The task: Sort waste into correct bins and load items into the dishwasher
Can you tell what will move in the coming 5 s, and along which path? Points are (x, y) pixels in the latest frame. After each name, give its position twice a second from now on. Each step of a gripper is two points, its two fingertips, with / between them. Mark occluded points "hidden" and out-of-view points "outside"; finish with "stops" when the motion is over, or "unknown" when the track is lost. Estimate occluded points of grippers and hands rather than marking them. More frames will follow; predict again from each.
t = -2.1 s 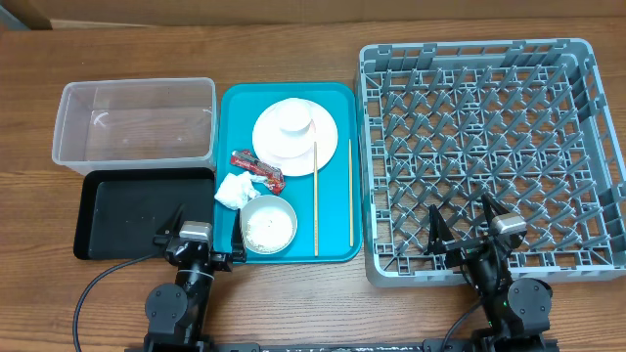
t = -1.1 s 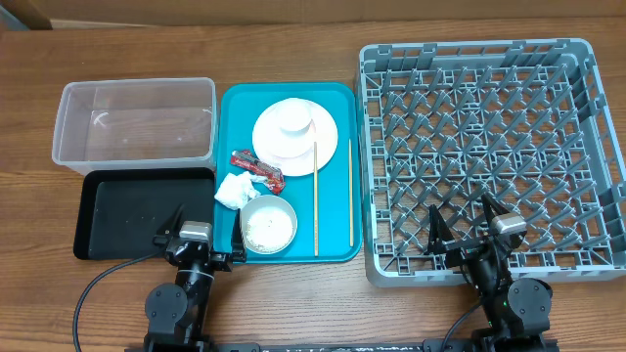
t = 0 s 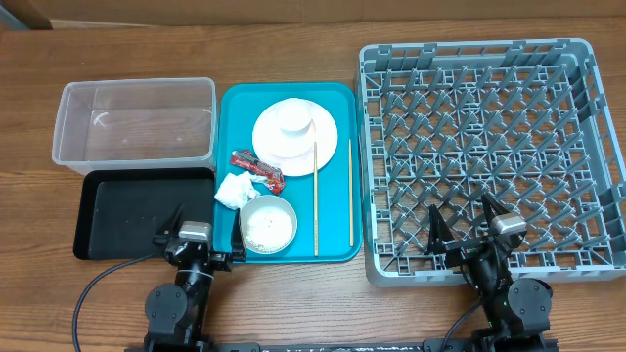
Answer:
robot's left gripper: (183, 205)/(236, 210) (190, 207)/(238, 209) (194, 199)/(236, 203) (198, 171)/(246, 156) (221, 176)/(222, 176) (199, 196)/(237, 179) (220, 193)/(252, 182) (224, 194)/(252, 185) (224, 204)/(255, 192) (229, 195)/(259, 183) (231, 197)/(259, 185)

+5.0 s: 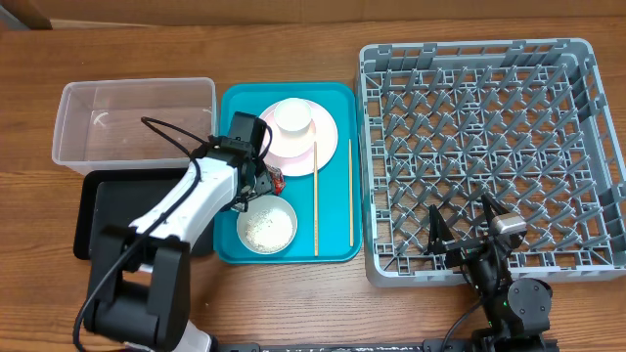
robot's left gripper: (231, 197)/(259, 185) (246, 189)/(246, 189) (214, 125)/(215, 125) (157, 133)/(158, 132) (139, 148)/(179, 129) (211, 167)/(247, 152) (234, 190)/(281, 176) (239, 182)/(261, 171) (243, 181)/(263, 167) (245, 184)/(266, 168) (249, 183)/(265, 169)

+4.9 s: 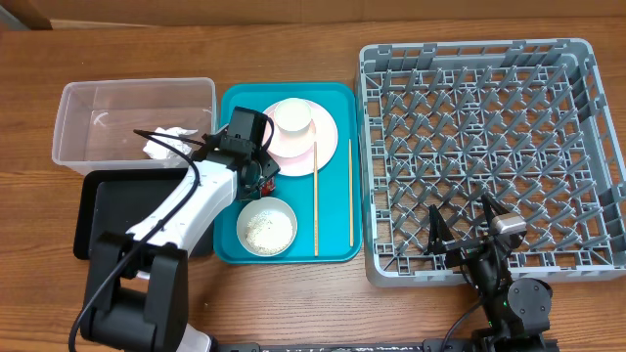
red snack wrapper: (252, 168) (246, 167) (233, 134) (205, 131) (182, 129) (192, 128) stops
robot's left gripper: (247, 182)/(266, 166) (252, 178)/(252, 178) (240, 140)/(240, 140) (189, 115)/(189, 115) (178, 136)/(180, 133) (180, 143)/(201, 105) (175, 121)/(204, 84) (241, 190)/(241, 190) (294, 243)/(303, 243) (291, 230)/(304, 231) (286, 228)/(298, 229)

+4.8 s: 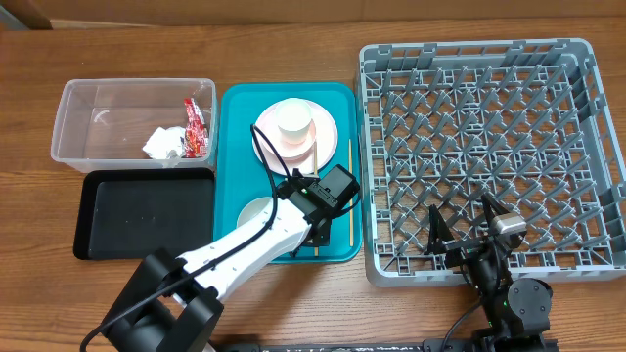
light grey bowl: (267, 227) (252, 226) (245, 226) (243, 226) (243, 226) (242, 228) (244, 225) (231, 203) (200, 202) (180, 198) (165, 198)
white rice leftovers: hidden hidden hidden hidden hidden hidden hidden (233, 209) (200, 207) (174, 205) (158, 212)
robot's left gripper: (290, 230)/(302, 231) (270, 224)/(283, 225) (262, 221)/(275, 221) (267, 226)/(279, 226) (268, 227)/(278, 227) (273, 228)/(273, 228) (272, 225)/(273, 225) (265, 197)/(265, 197) (223, 189)/(223, 189) (192, 183)/(192, 183) (166, 184)/(166, 184)

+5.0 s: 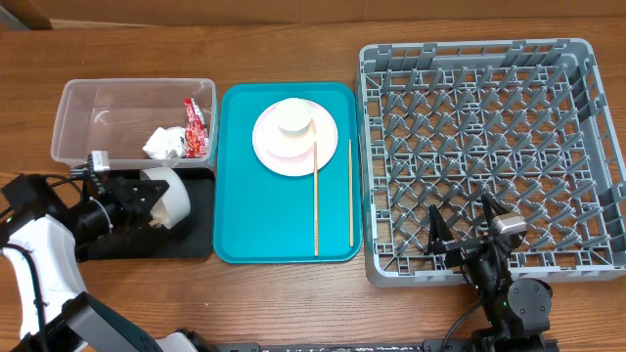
light grey bowl: (165, 198) (153, 184) (160, 181) (159, 176) (163, 179) (168, 184) (181, 197) (210, 192) (240, 178) (256, 174) (252, 195)
white rice leftovers: (158, 212) (150, 225) (153, 223) stops
robot's left gripper: (166, 184)/(166, 184) (147, 175)/(147, 175) (150, 172)/(150, 172) (146, 167)/(146, 167) (148, 169)/(148, 169) (151, 172)/(151, 172) (164, 188)/(164, 188) (189, 189)/(188, 189) (234, 164)/(234, 164) (260, 169)/(260, 169) (282, 193)/(282, 193)

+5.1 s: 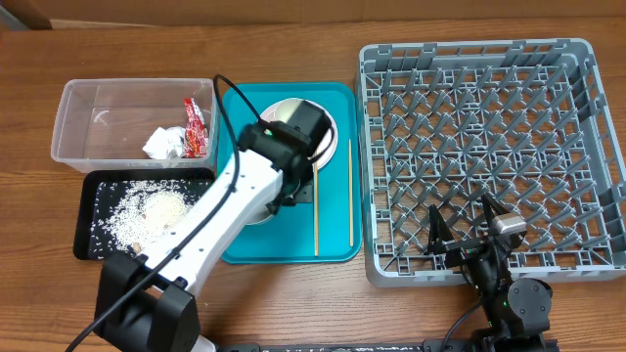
light grey bowl: (250, 196) (248, 202) (249, 207) (252, 210) stops
robot's left gripper: (280, 195)/(281, 195) (277, 201)/(277, 201) (277, 207)/(277, 207) (256, 207)/(284, 205) (135, 155)/(186, 123) (105, 171)/(153, 133) stops
robot's right gripper: (436, 205)/(486, 193) (436, 205)/(486, 193) (436, 205)/(486, 193) (436, 205)/(486, 193) (436, 205)/(486, 193) (436, 205)/(486, 193) (437, 205)/(487, 192) (423, 214)/(469, 194) (450, 222)/(496, 209) (420, 178)/(455, 183) (351, 193)/(355, 193)

